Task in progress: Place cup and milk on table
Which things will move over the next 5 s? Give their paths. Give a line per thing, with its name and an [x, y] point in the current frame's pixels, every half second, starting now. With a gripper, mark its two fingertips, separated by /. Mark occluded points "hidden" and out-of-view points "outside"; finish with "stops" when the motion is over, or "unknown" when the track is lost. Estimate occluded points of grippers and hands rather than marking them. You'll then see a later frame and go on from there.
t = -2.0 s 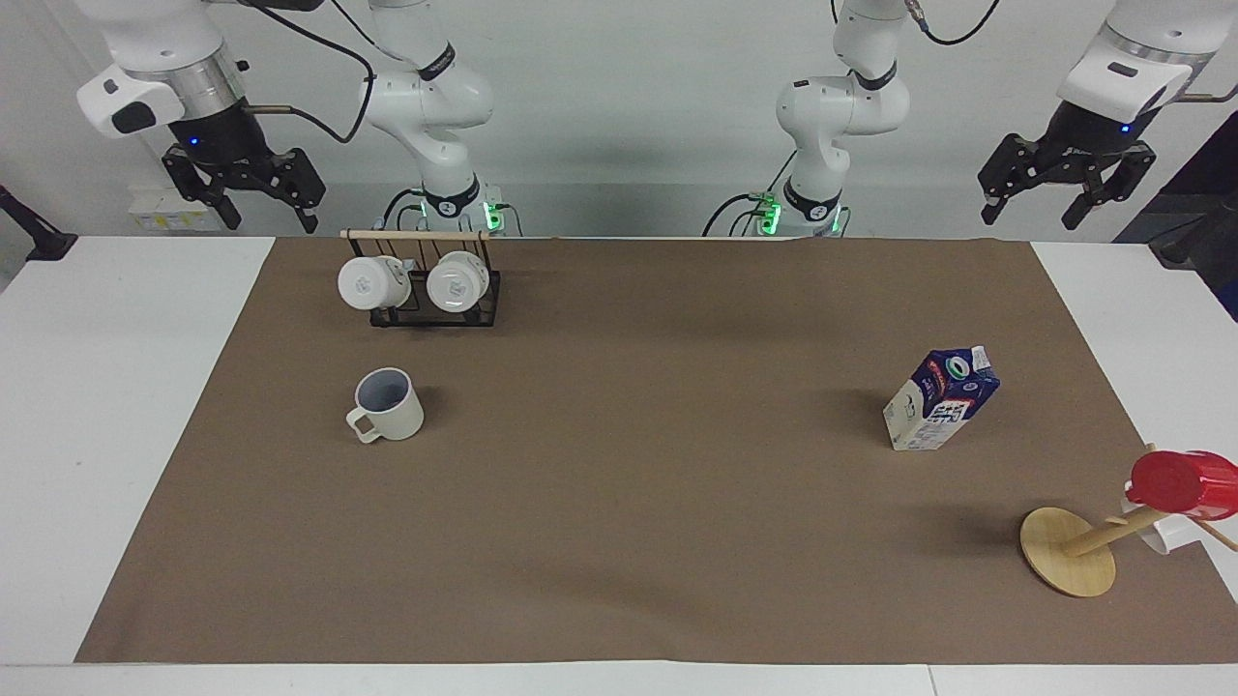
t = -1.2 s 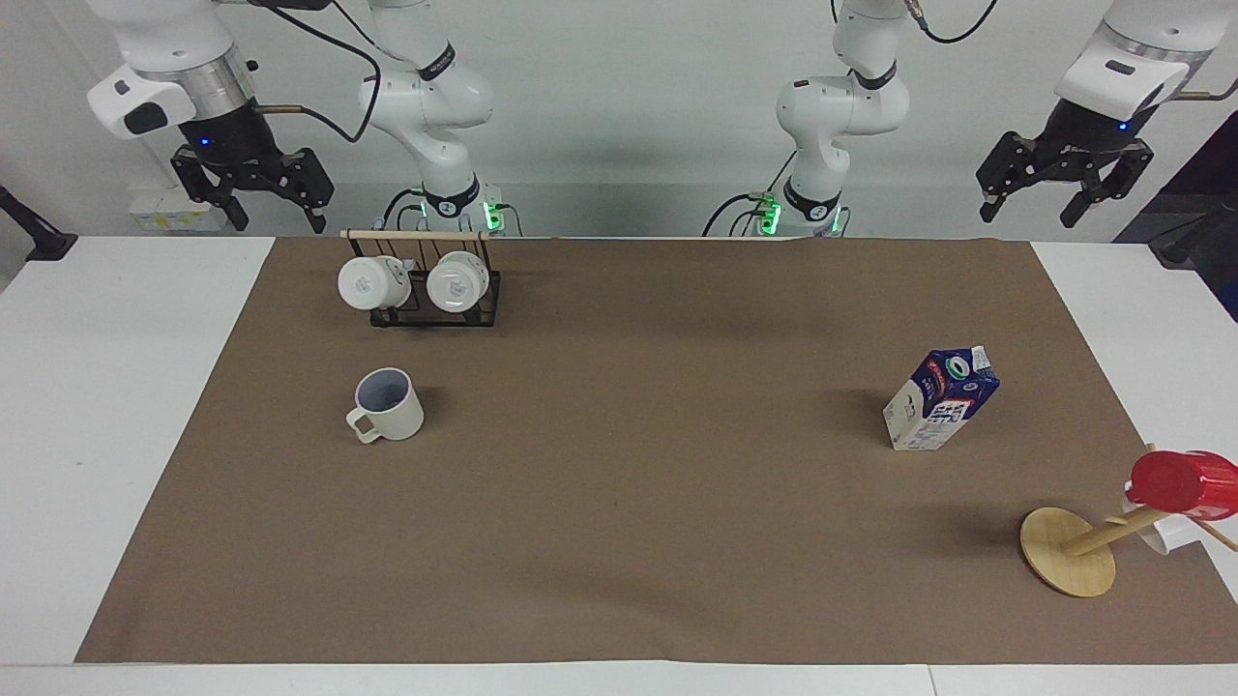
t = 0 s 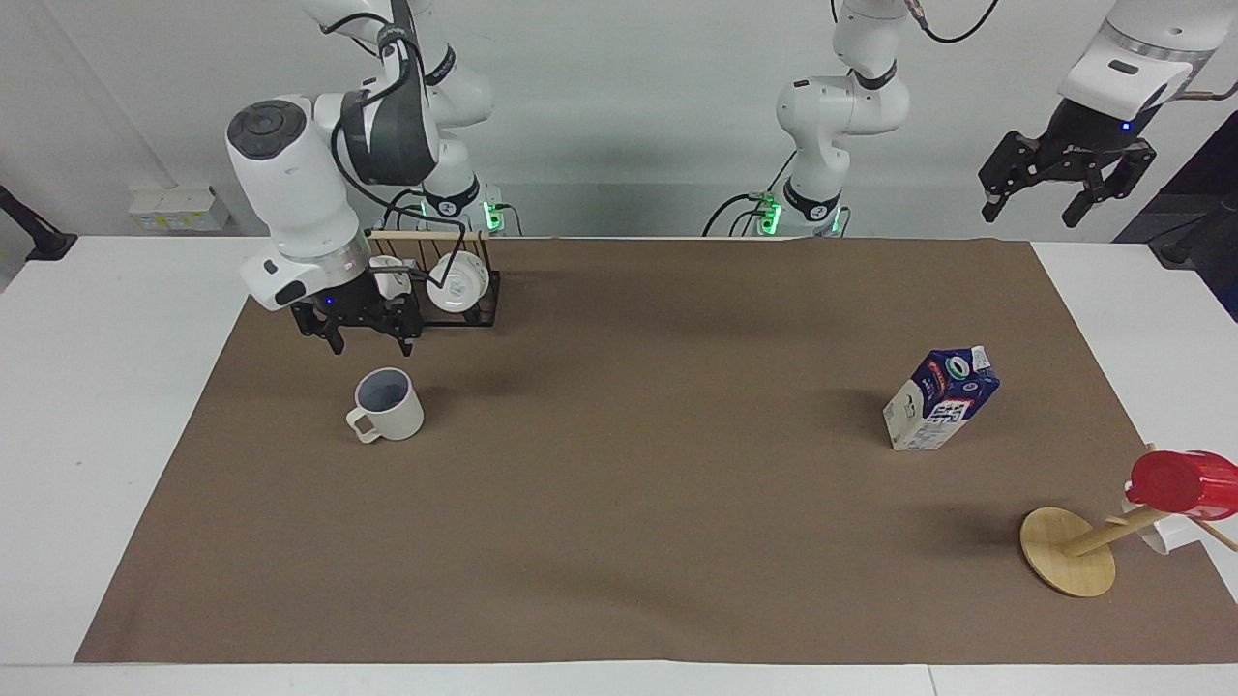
white mug: [387, 404] [387, 404] [387, 404] [387, 407] [387, 416] [388, 426] [411, 423] [504, 404] [566, 392] [588, 387] [596, 391]
left gripper: [338, 352]/[408, 354] [367, 382]/[433, 384] [381, 401]/[443, 404] [389, 405]/[439, 411] [399, 410]/[421, 415] [404, 417]/[415, 423] [428, 418]/[436, 426] [522, 401]/[528, 409] [584, 389]/[590, 398] [607, 385]/[613, 394] [615, 389]/[621, 398]

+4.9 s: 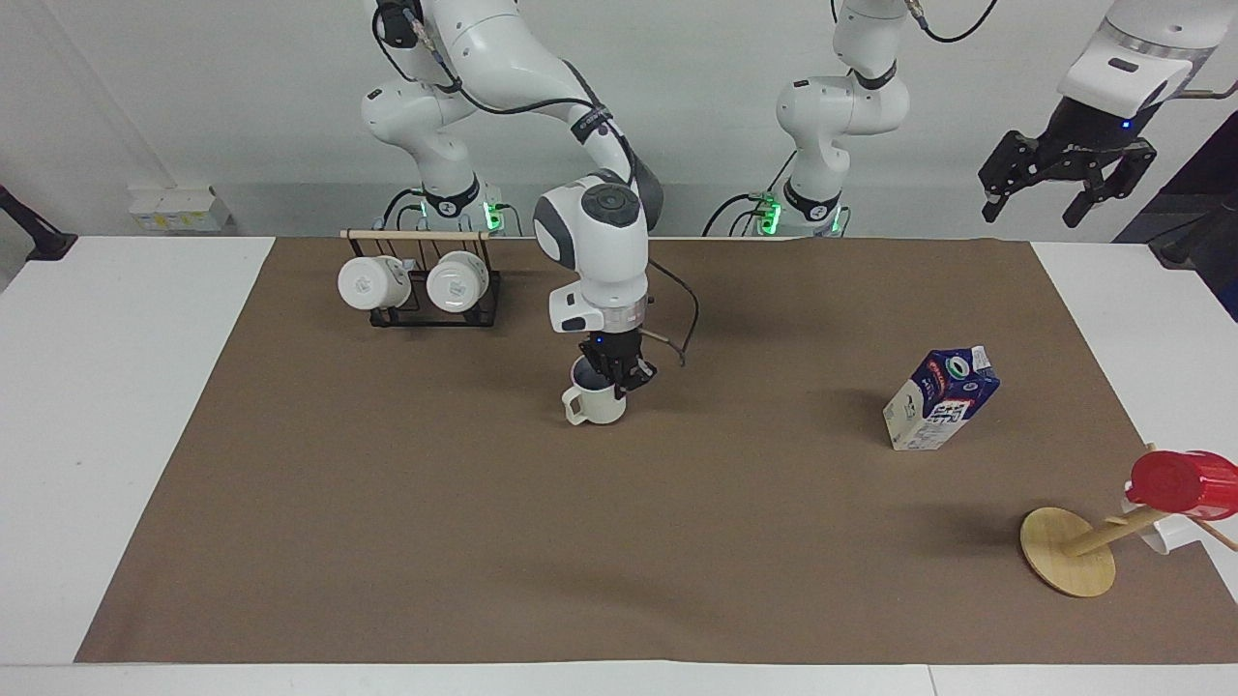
blue and white milk carton: [940, 398] [940, 398] [940, 398] [940, 398] [940, 398] [942, 400] [914, 404] [785, 390] [715, 387] [693, 382] [689, 383]
left gripper: [615, 389]/[621, 398] [617, 389]/[623, 398] [596, 392]/[628, 410] [542, 380]/[594, 394] [468, 361]/[533, 375] [369, 306]/[437, 316] [284, 286]/[356, 295] [239, 270]/[314, 278] [219, 224]/[298, 232] [229, 202]/[305, 210] [240, 201]/[315, 208]
right gripper: [988, 220]/[1070, 226] [992, 222]/[1074, 228] [974, 301]/[1051, 305] [956, 349]/[1028, 354] [937, 375]/[1005, 382] [942, 379]/[995, 385] [912, 370]/[970, 376] [774, 354]/[829, 358] [702, 352]/[754, 354] [676, 355]/[730, 359] [673, 350]/[740, 357]

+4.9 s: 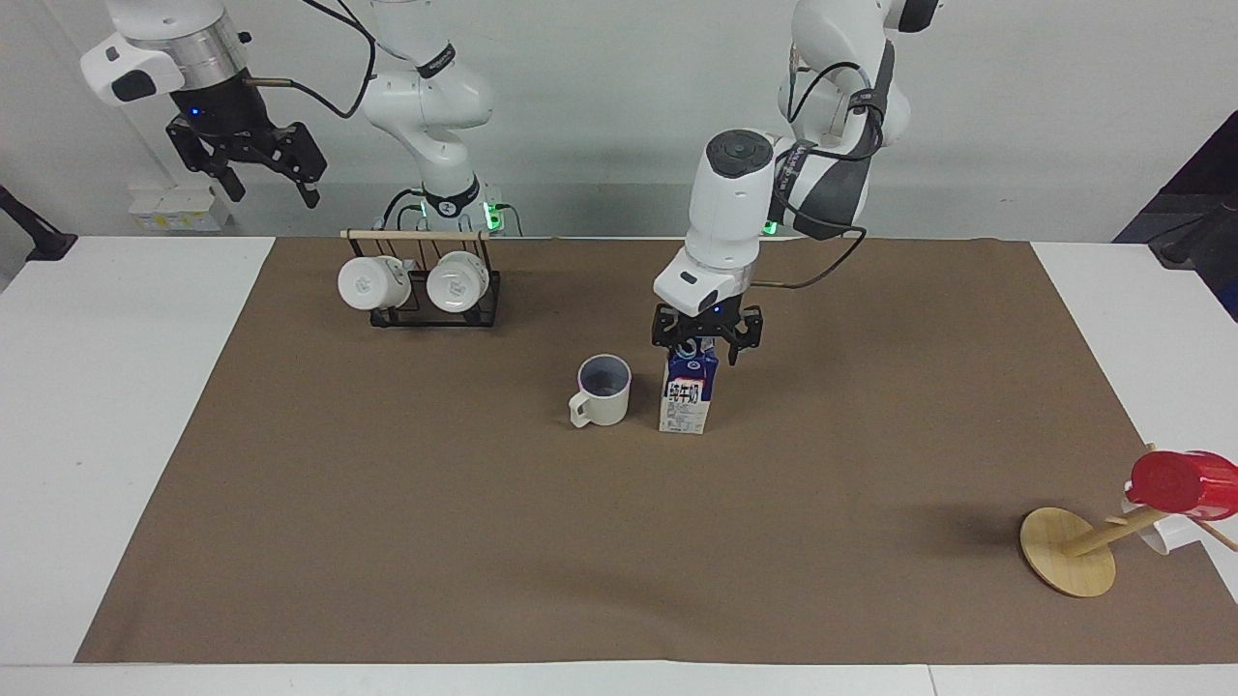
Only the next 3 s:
left gripper: [238, 199]/[313, 207] [245, 204]/[320, 212] [254, 206]/[328, 214] [259, 205]/[333, 213] [260, 205]/[333, 213] [267, 203]/[341, 210] [269, 197]/[344, 205]
right gripper: [667, 356]/[733, 363] [687, 337]/[756, 342] [809, 305]/[884, 308] [949, 258]/[1026, 263] [987, 234]/[1062, 240] stops

